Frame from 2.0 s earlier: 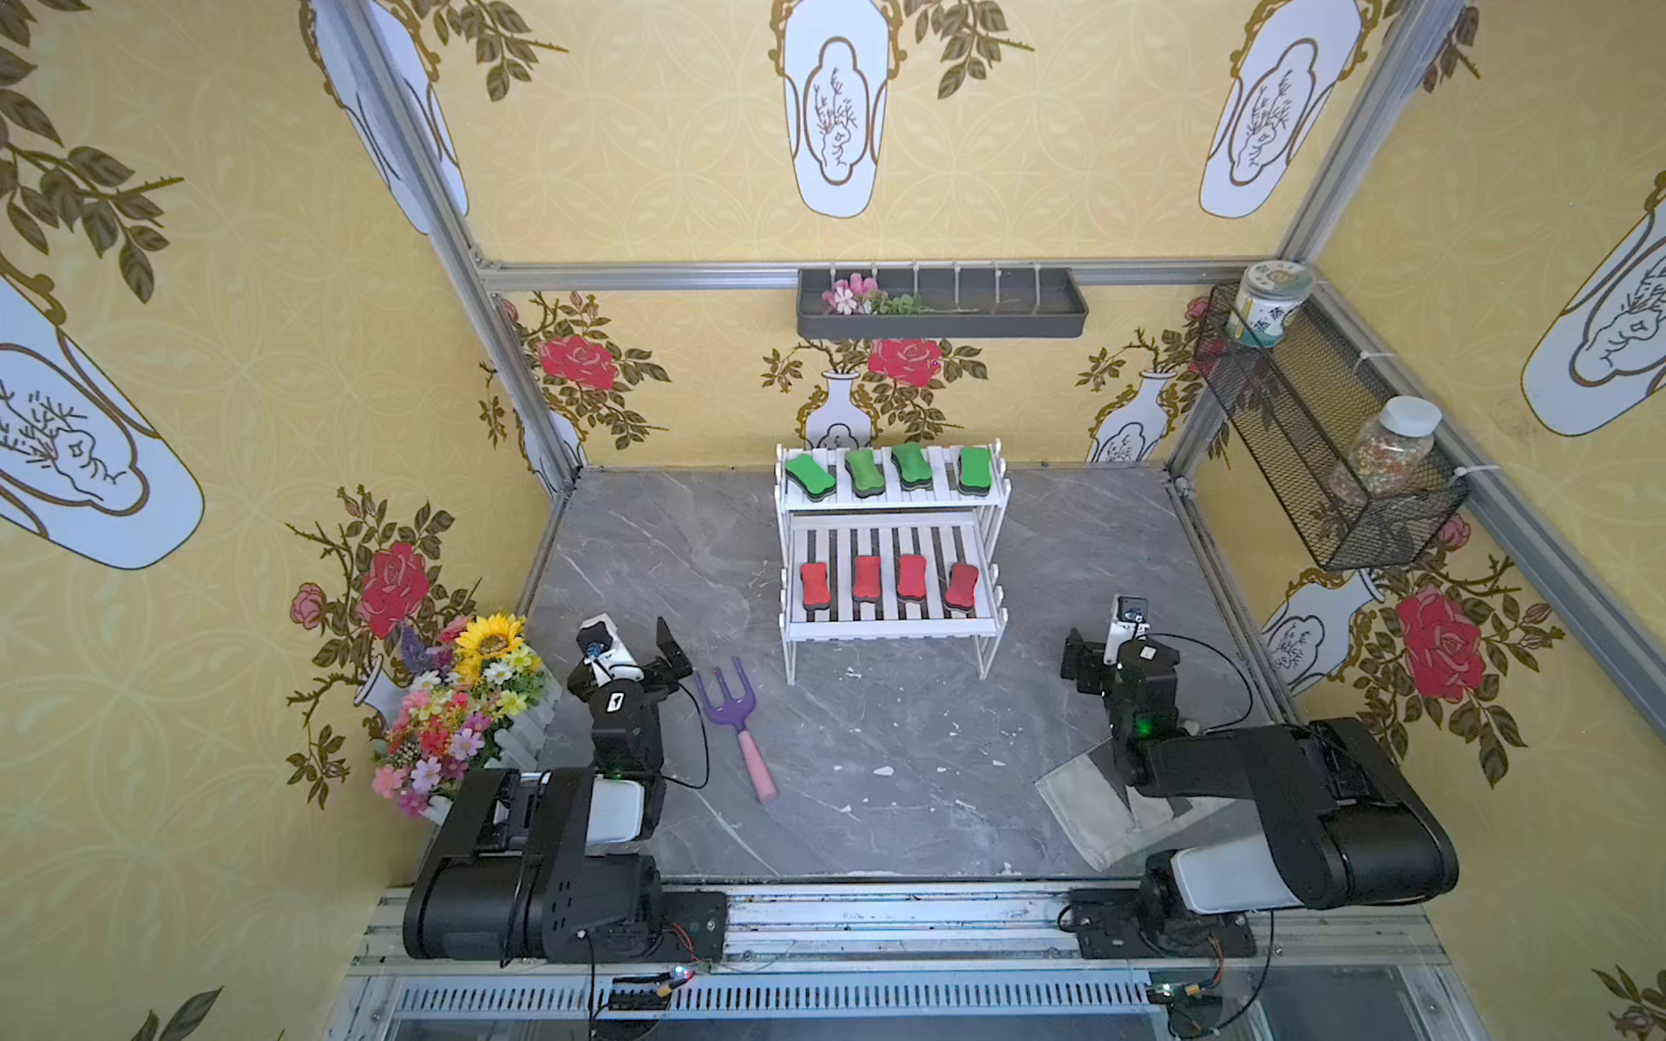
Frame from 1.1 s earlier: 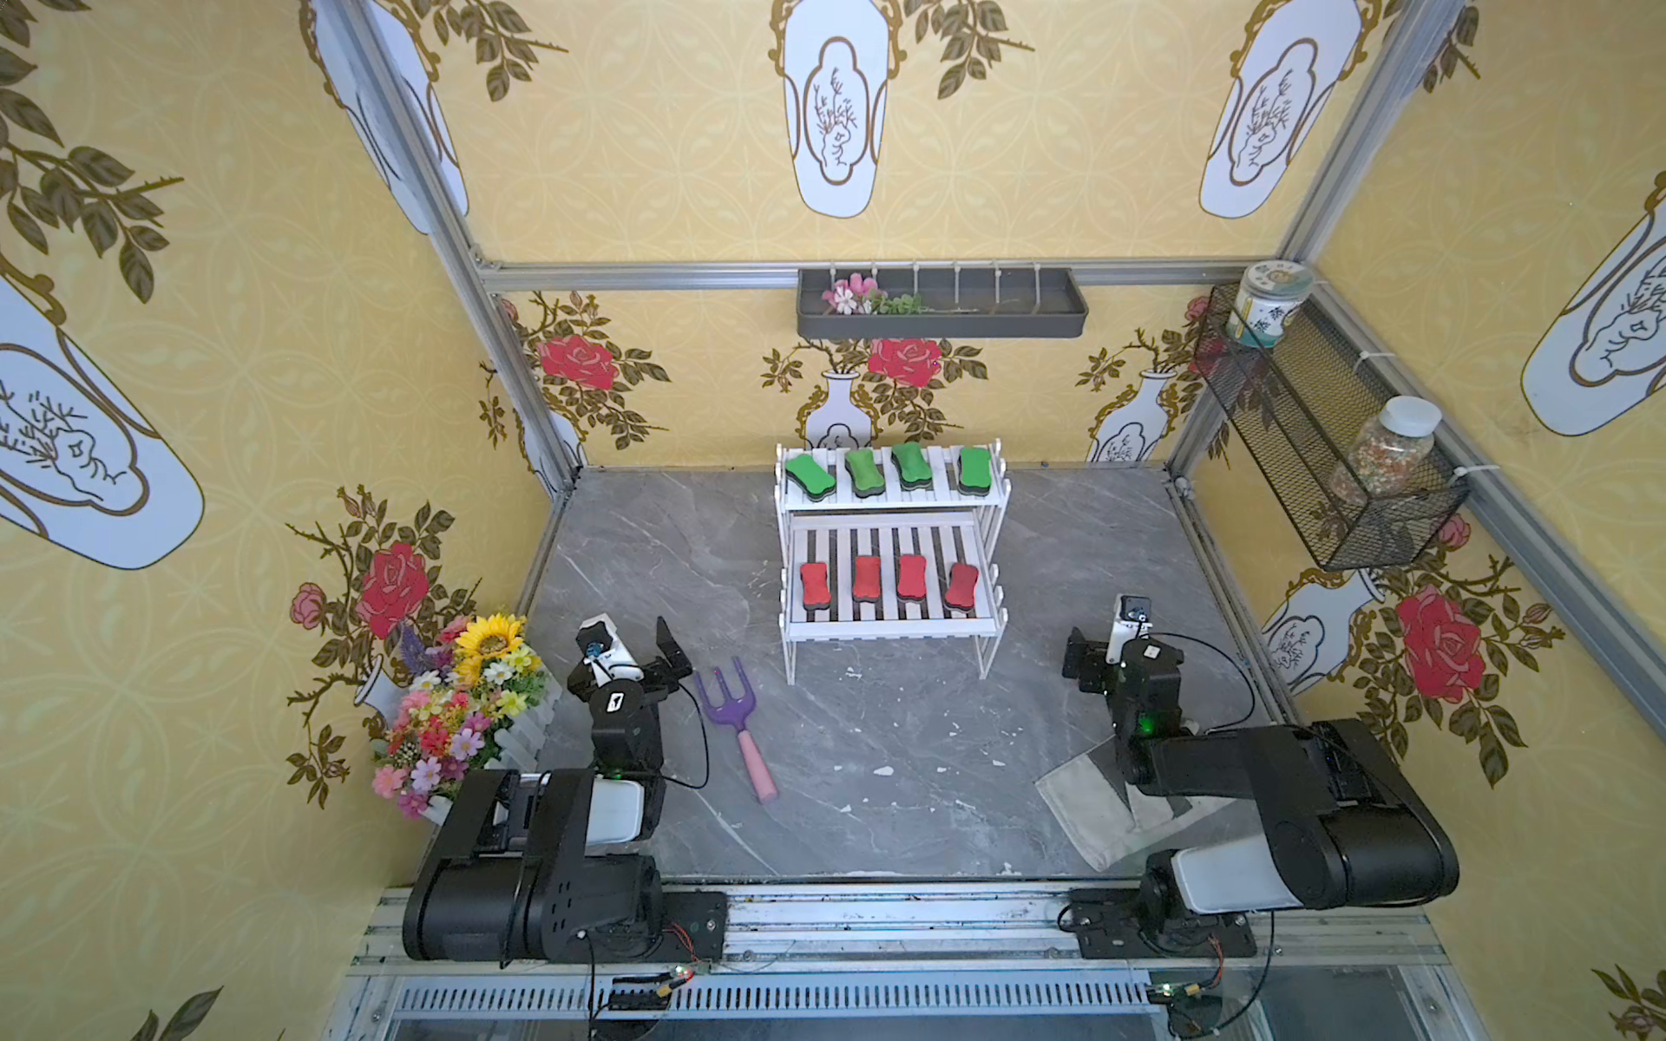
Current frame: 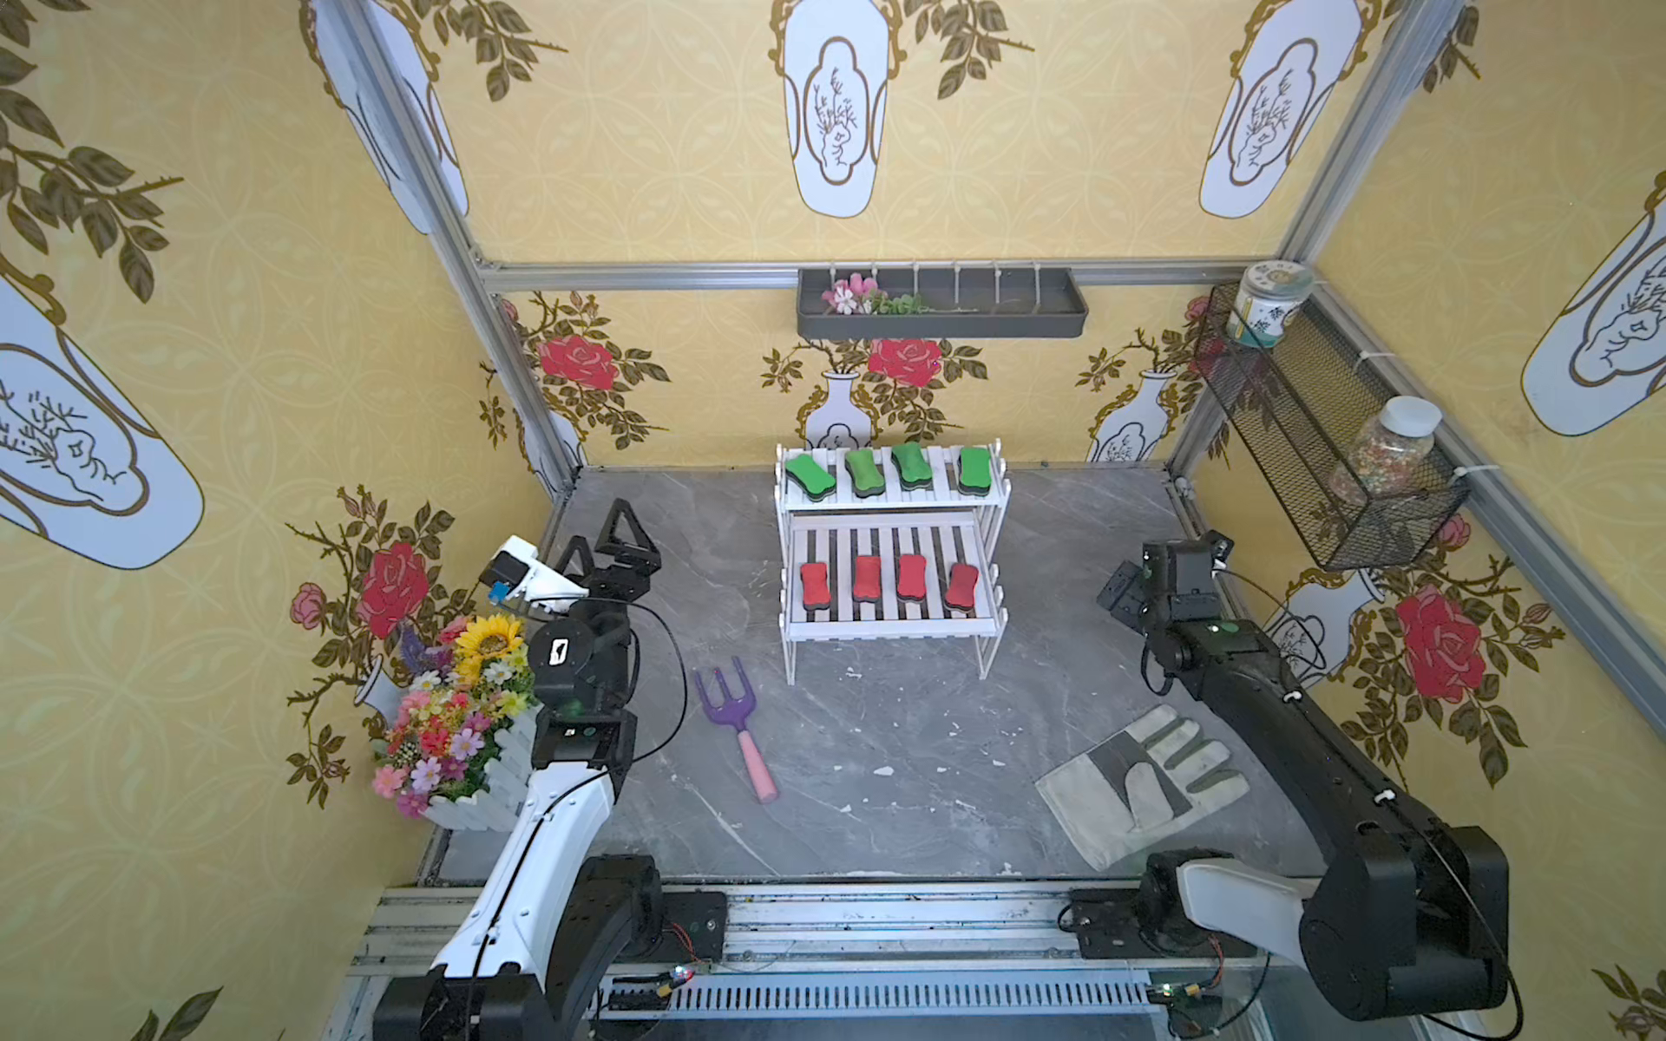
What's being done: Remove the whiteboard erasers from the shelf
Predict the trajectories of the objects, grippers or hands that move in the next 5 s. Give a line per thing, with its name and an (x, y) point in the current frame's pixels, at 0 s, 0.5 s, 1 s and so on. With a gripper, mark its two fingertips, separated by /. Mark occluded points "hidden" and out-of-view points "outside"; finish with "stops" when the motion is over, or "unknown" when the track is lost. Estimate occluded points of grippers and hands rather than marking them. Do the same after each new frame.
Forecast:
green whiteboard eraser: (974, 468) (974, 468) (974, 468) hidden hidden hidden hidden hidden (968, 497) (963, 531) hidden
robot's left gripper: (581, 536)/(624, 502) (609, 498)/(639, 446) (613, 481)/(630, 417) (612, 471)/(639, 409) (628, 453)/(664, 405) (640, 466)/(677, 425) (643, 468)/(683, 430) (648, 467)/(689, 431) (665, 473)/(707, 440) (700, 509)/(742, 482) (721, 548)/(764, 524)
robot's right gripper: (1120, 581)/(1182, 617) (1052, 533)/(1115, 555) (953, 487)/(1016, 491) (948, 461)/(1007, 465) (948, 456)/(1004, 460) (948, 462)/(999, 464) (952, 468)/(993, 470) (957, 465)/(989, 467) (952, 474)/(982, 475) (941, 603)/(967, 600) (943, 737)/(970, 731)

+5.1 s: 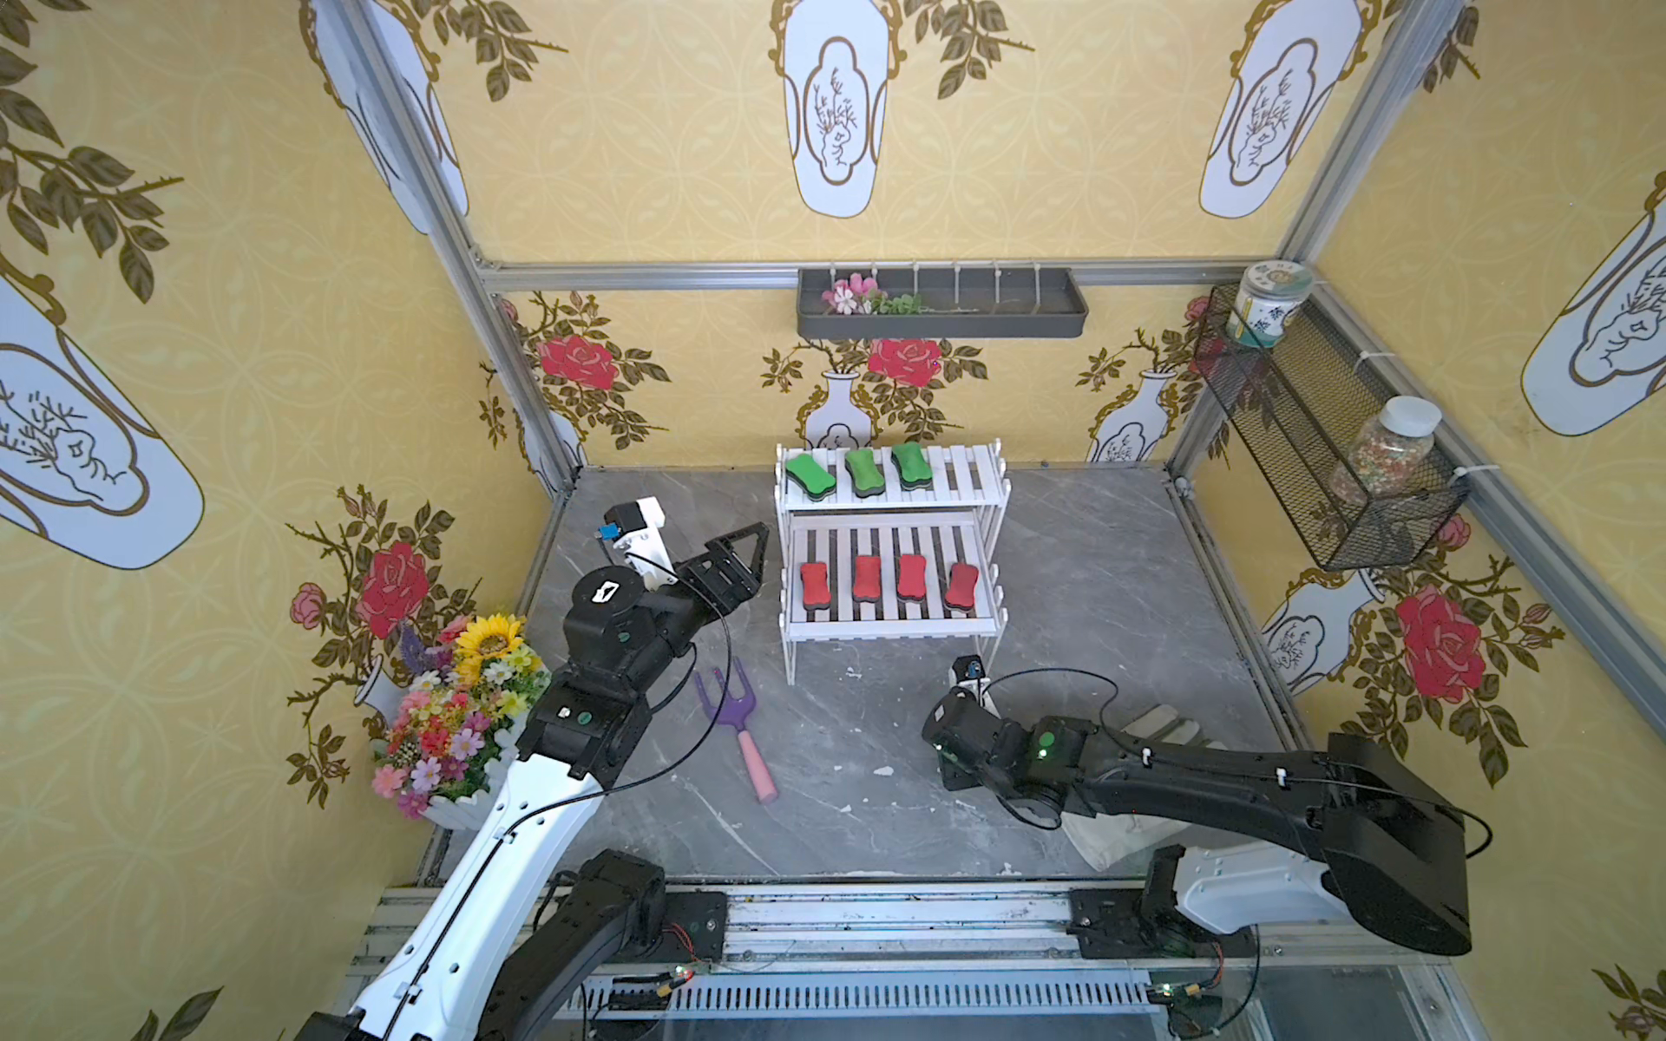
green whiteboard eraser: (911, 466) (911, 466) (911, 466) (911, 466) (911, 466) hidden hidden hidden (933, 472) (949, 549) (970, 637)
robot's left gripper: (722, 552)/(765, 528) (727, 555)/(771, 530) (734, 518)/(778, 496) (735, 506)/(780, 488) (735, 513)/(782, 495) (732, 520)/(782, 503) (730, 521)/(785, 502) (728, 514)/(786, 497) (730, 515)/(787, 499) (732, 524)/(788, 508) (731, 528)/(787, 512)
robot's right gripper: (942, 744)/(969, 739) (925, 744)/(973, 738) (921, 691)/(965, 687) (921, 542)/(968, 540) (909, 472)/(955, 471) (891, 461)/(937, 459) (895, 467)/(934, 464) (899, 462)/(925, 459) (923, 467)/(949, 466) (933, 572)/(959, 566) (956, 642)/(981, 636)

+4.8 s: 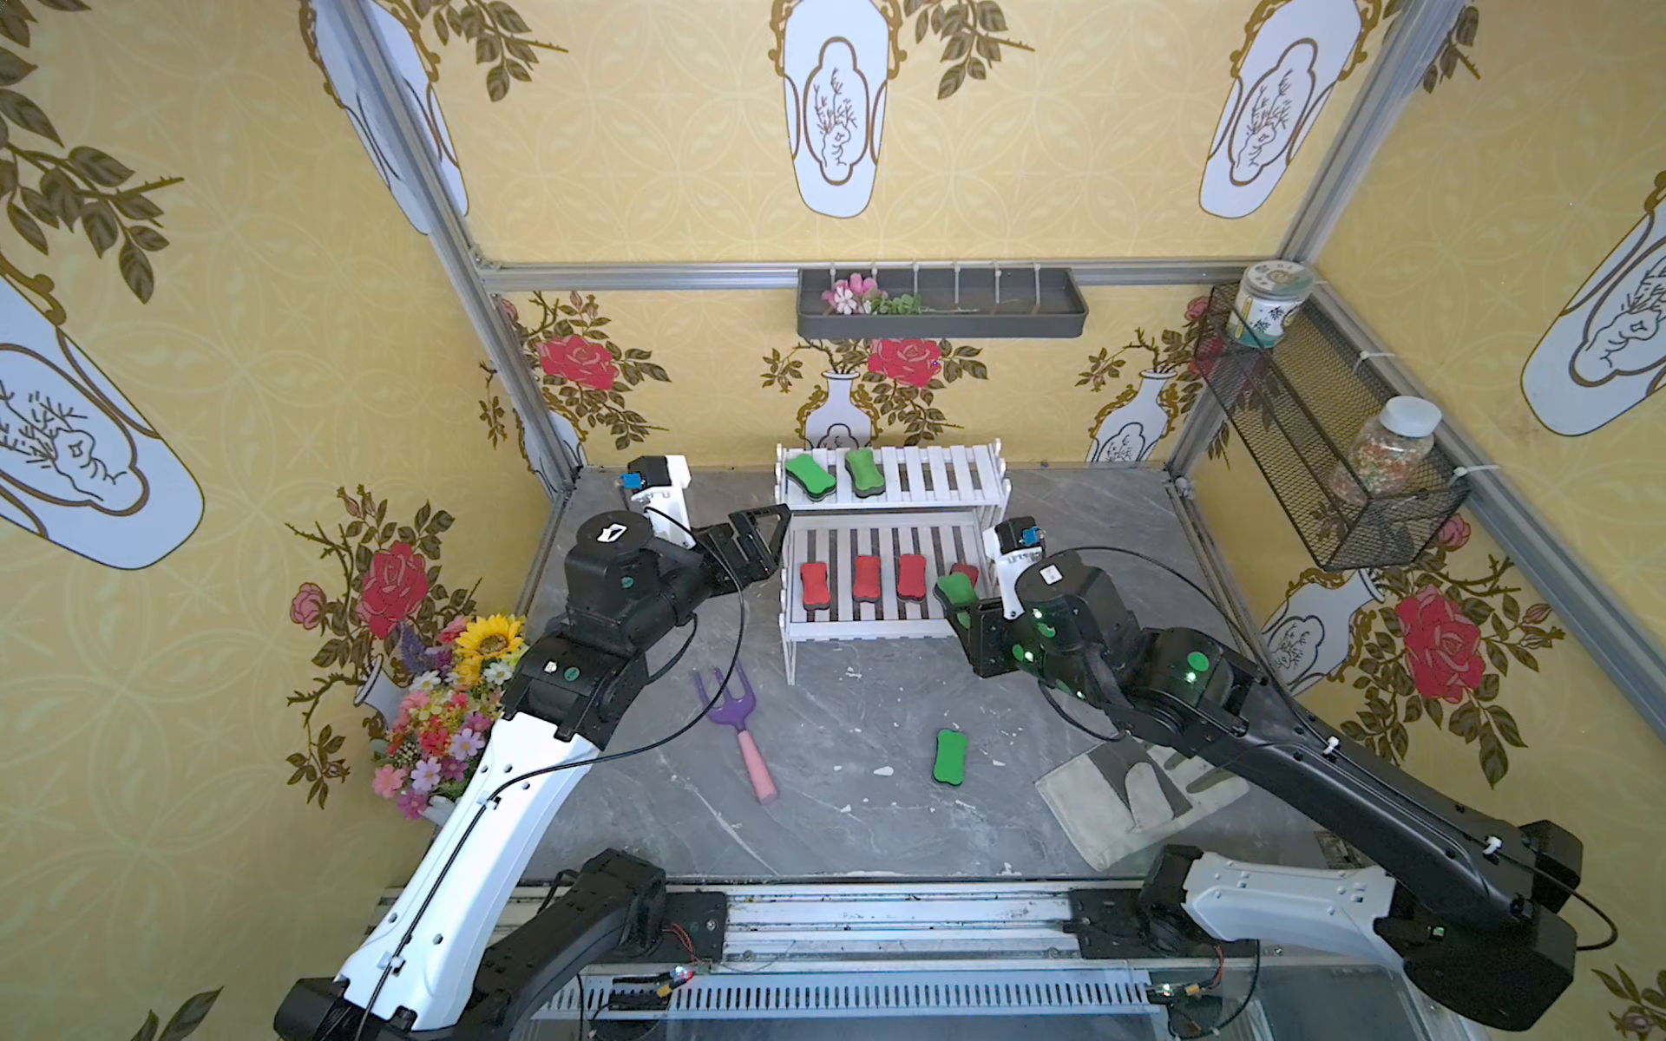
green whiteboard eraser: (958, 599) (984, 682) hidden hidden (1002, 750) stops
robot's left gripper: (733, 527)/(788, 511) (732, 537)/(788, 521) (736, 540)/(791, 524) (740, 537)/(795, 521) (767, 496)/(822, 485) (844, 453)/(899, 449) (847, 458)/(896, 453) (844, 465)/(893, 461) (848, 468)/(894, 466) (849, 472)/(885, 472) (870, 450)/(902, 451)
robot's right gripper: (948, 612)/(974, 606) (977, 707)/(1003, 705) (993, 741)/(1020, 743) (982, 743)/(1031, 749) (978, 705)/(1028, 713) (988, 712)/(1038, 720) (1004, 719)/(1053, 728) (1019, 725)/(1068, 735) stops

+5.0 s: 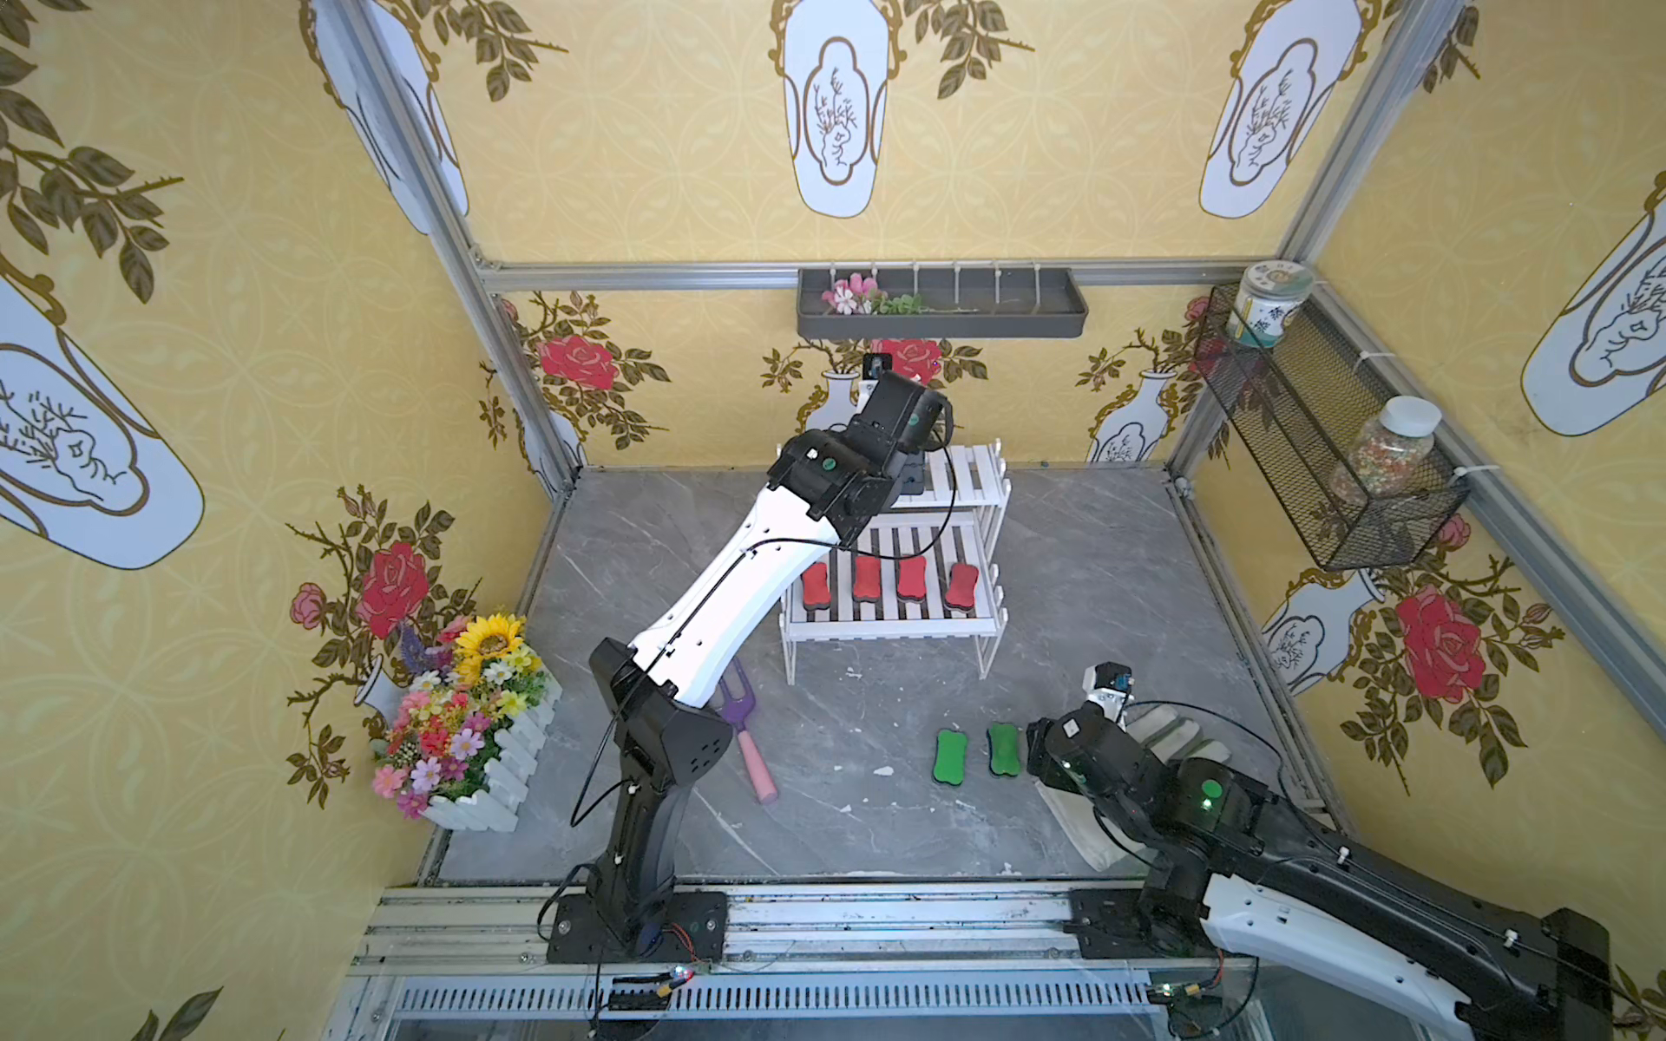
robot's left gripper: (867, 452)/(899, 452) (882, 566)/(917, 572) (862, 722)/(894, 727) (879, 740)/(909, 743) (871, 733)/(912, 737) (848, 583)/(894, 575) (801, 477)/(848, 465) (792, 467)/(835, 453) (789, 486)/(834, 472) stops
robot's right gripper: (1029, 729)/(1079, 741) (1030, 722)/(1080, 735) (1031, 716)/(1081, 730) (1040, 707)/(1091, 723) (1044, 707)/(1095, 724) (1038, 709)/(1089, 725) (1035, 706)/(1086, 722) (1044, 704)/(1094, 721) (1057, 710)/(1105, 728) (1067, 715)/(1116, 734) (1067, 717)/(1116, 737)

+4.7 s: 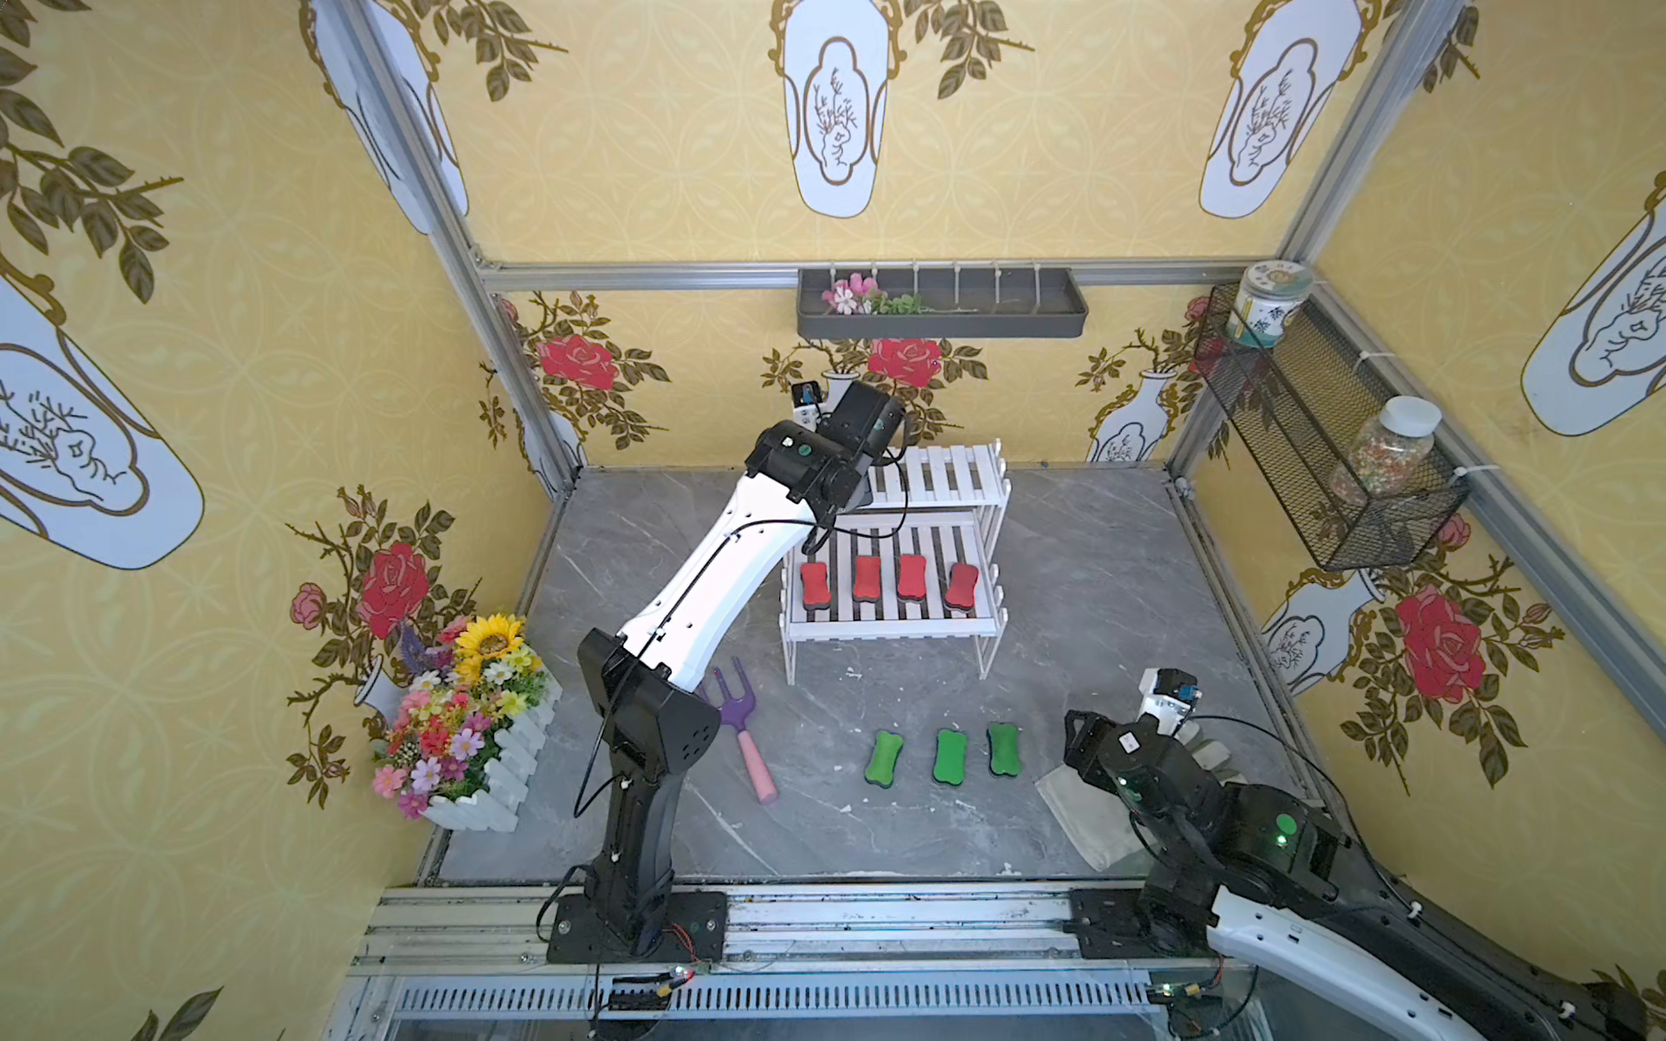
robot's left gripper: (795, 489)/(839, 480) (795, 488)/(833, 483) (801, 481)/(832, 477) (836, 523)/(871, 523) (809, 691)/(842, 691) (803, 734)/(833, 728) (811, 740)/(846, 733) (800, 702)/(856, 687) (760, 650)/(827, 624) (729, 638)/(794, 608) (735, 647)/(802, 621)
robot's right gripper: (1067, 716)/(1116, 735) (1068, 719)/(1117, 739) (1068, 722)/(1117, 743) (1068, 720)/(1117, 741) (1068, 720)/(1119, 741) (1068, 716)/(1119, 738) (1065, 710)/(1119, 733) (1055, 703)/(1109, 722) (952, 649)/(1002, 653) (908, 599)/(954, 607) (907, 587)/(952, 596)

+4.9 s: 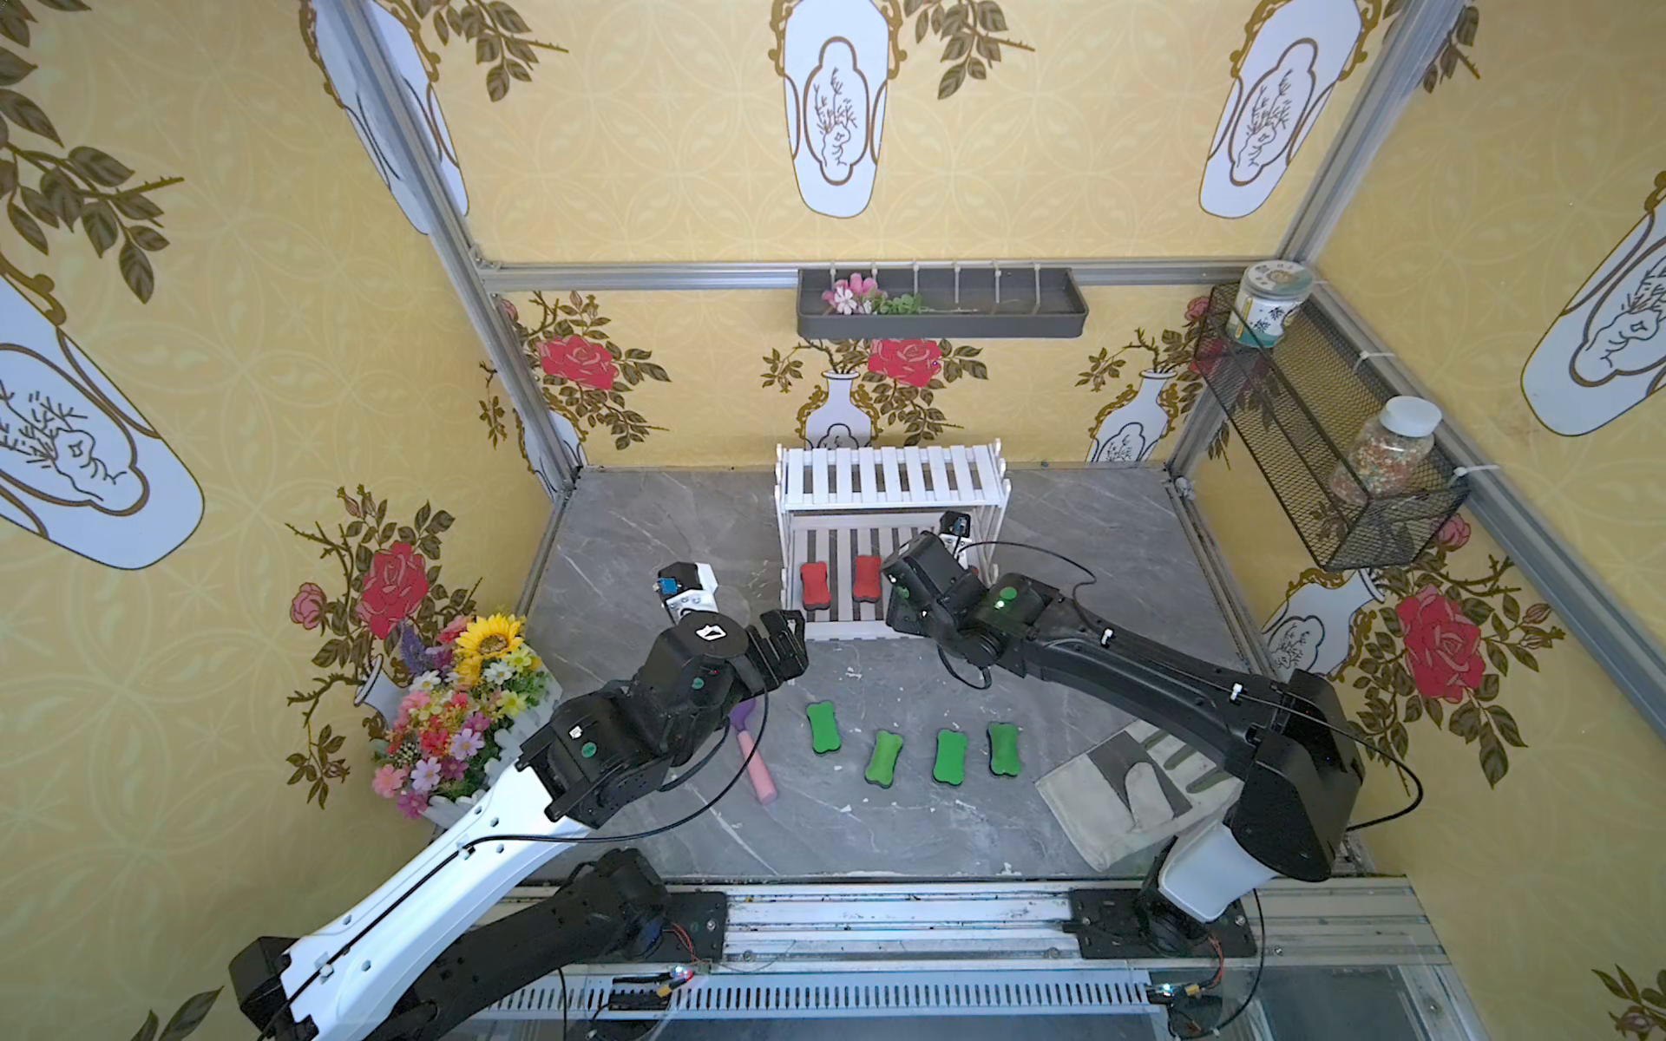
robot's right gripper: (899, 591)/(945, 599) (928, 579)/(968, 590) (933, 582)/(974, 596) (934, 588)/(974, 604) (932, 592)/(972, 609) (931, 591)/(967, 606) (929, 580)/(971, 598) (933, 579)/(975, 598) stops

